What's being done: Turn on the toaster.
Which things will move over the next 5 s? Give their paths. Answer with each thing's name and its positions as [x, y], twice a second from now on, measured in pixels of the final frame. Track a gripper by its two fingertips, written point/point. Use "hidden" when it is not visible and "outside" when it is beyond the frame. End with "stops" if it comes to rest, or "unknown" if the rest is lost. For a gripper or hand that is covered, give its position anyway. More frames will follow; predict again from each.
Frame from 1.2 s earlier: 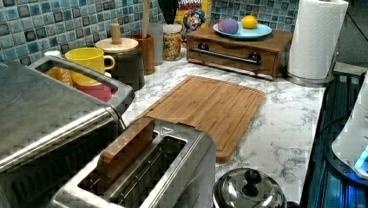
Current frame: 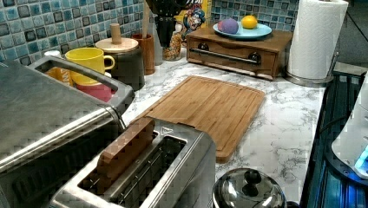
brown wooden toast slice: [126, 155] [126, 155] [126, 155] [126, 155] [126, 155] [126, 156] [125, 162] [125, 165] [125, 167] [122, 176] [122, 176]
black robot gripper: [164, 47]/[166, 45] [165, 62]/[167, 60] [170, 71]/[172, 69] [176, 83]/[178, 81] [184, 99]/[186, 97] [186, 113]/[188, 111] [185, 132]/[187, 129] [185, 140]/[187, 138] [185, 141]/[187, 139] [181, 154]/[182, 152] [181, 154]/[182, 152]

